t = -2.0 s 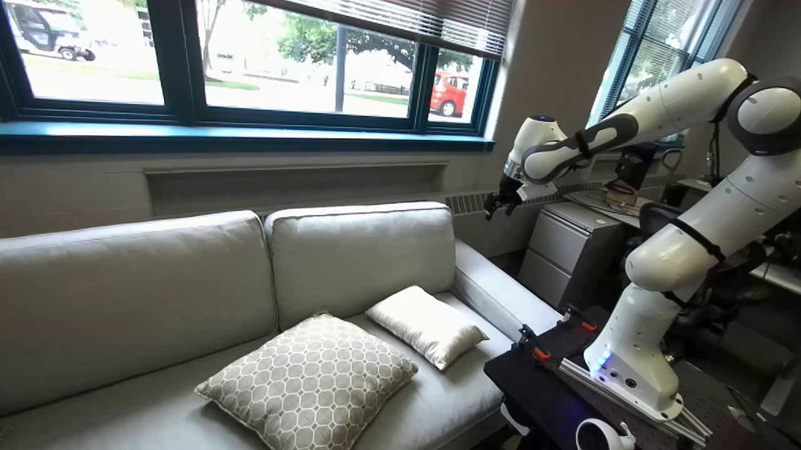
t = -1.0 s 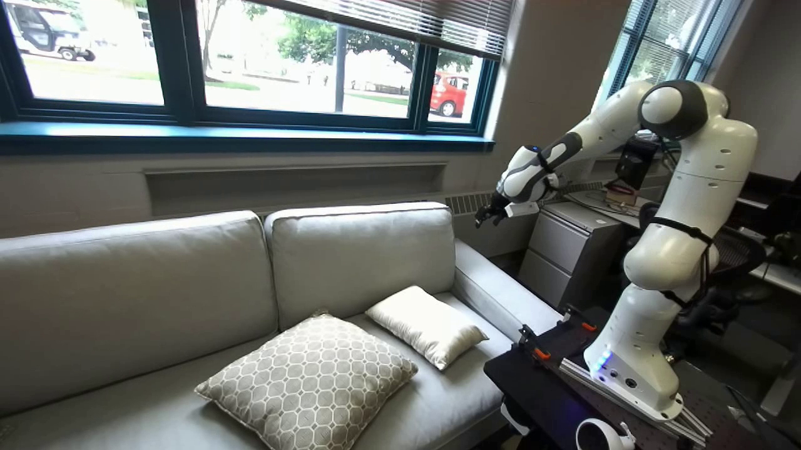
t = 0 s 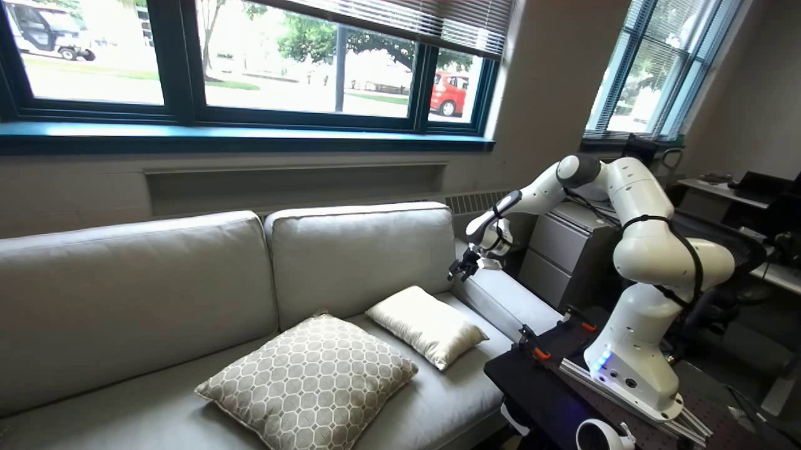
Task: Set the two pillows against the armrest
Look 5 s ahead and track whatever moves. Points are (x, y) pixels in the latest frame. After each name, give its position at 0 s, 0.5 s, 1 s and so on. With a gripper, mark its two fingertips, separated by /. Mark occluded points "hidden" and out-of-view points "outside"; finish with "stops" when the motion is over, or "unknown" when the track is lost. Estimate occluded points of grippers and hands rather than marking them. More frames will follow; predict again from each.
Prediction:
small white pillow: (427, 325) (427, 325) (426, 326) (425, 327) (425, 328) (431, 326) (441, 322) (455, 315) (479, 302) (495, 293) (495, 298)
gripper: (461, 281)/(449, 280) (461, 279)/(449, 279) (452, 293)/(441, 293) (446, 317)/(435, 316) (437, 323)/(430, 321) (426, 317)/(425, 317) (440, 300)/(440, 300) (464, 298)/(464, 298) (485, 281)/(485, 281) (496, 270)/(496, 270) (493, 280)/(493, 280)

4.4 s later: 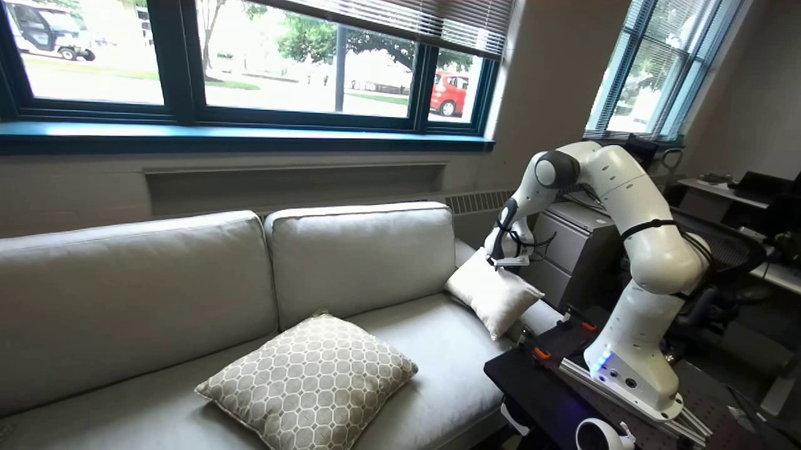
gripper: (495, 269)/(495, 269) (493, 278)/(493, 278) (498, 280)/(498, 280) (510, 271)/(510, 271) (508, 271)/(507, 271) (508, 268)/(495, 270) (512, 264)/(492, 267) (509, 248)/(490, 251) (471, 243)/(452, 243) (464, 246)/(444, 246) (468, 252)/(449, 253)

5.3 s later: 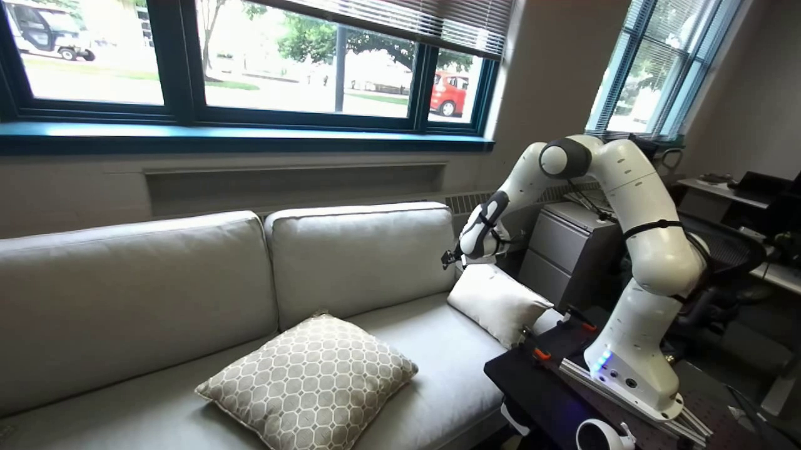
gripper: (463, 266)/(445, 267) (447, 307)/(431, 309) (443, 342)/(429, 346) (440, 335)/(426, 338) (407, 303)/(393, 303) (392, 301)/(379, 298) (385, 318)/(373, 314) (387, 332)/(372, 331) (395, 347)/(377, 346) (396, 357)/(381, 352) (399, 361)/(388, 354)

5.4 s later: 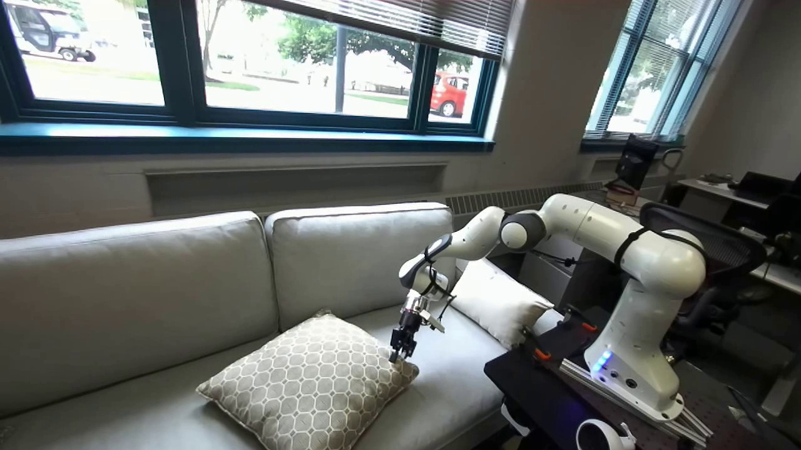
beige patterned pillow: (309, 382) (309, 382) (312, 381) (316, 380) (320, 379) (338, 369) (389, 341) (435, 313) (450, 310) (463, 309) (473, 307)
gripper: (399, 363)/(393, 360) (398, 364)/(398, 364) (398, 356)/(397, 356) (395, 340)/(394, 340) (393, 323)/(392, 323) (401, 302)/(400, 302) (440, 278)/(439, 278) (481, 256)/(480, 256) (514, 244)/(513, 243) (513, 254)/(512, 253) (500, 278)/(498, 277)

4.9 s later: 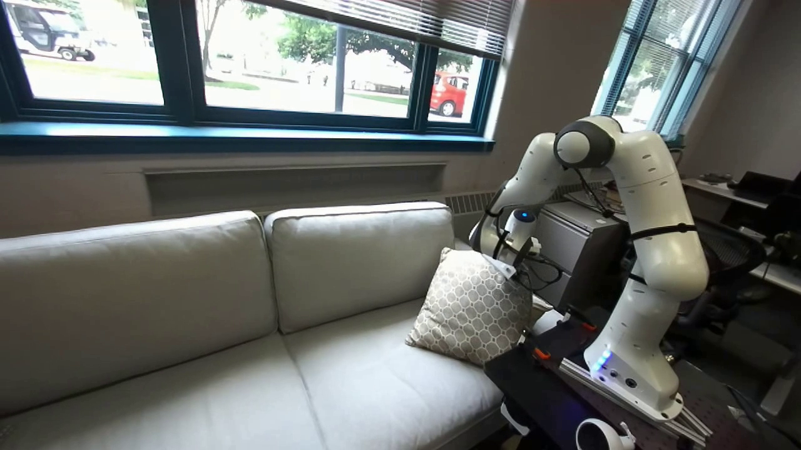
gripper: (502, 274)/(501, 273) (504, 285)/(495, 278) (520, 279)/(500, 268) (521, 260)/(499, 253) (481, 247)/(459, 246) (443, 257)/(424, 261) (451, 269)/(435, 279) (479, 258)/(467, 273) (480, 258)/(468, 274) (483, 253)/(470, 268) (473, 250)/(464, 266)

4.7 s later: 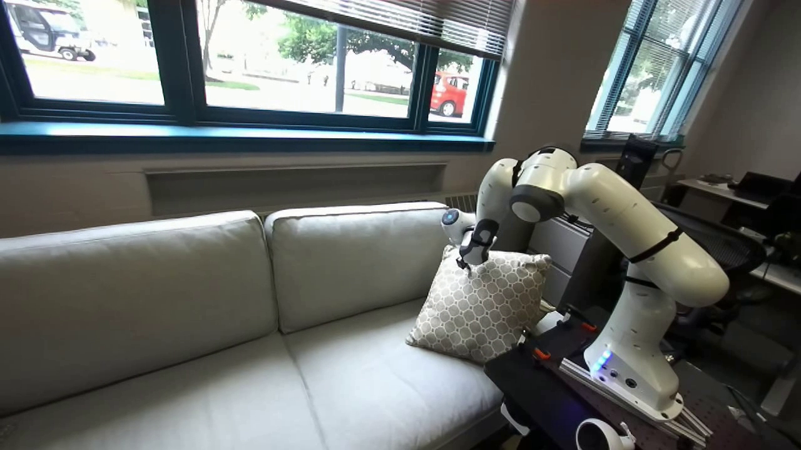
gripper: (480, 249)/(468, 265) (469, 255)/(461, 271) (468, 268)/(464, 281) (463, 273)/(461, 279) (456, 271)/(456, 271) (457, 267)/(457, 267) (455, 262)/(455, 262) (458, 254)/(458, 254) (468, 243)/(468, 243) (468, 255)/(460, 258) (478, 259)/(466, 268)

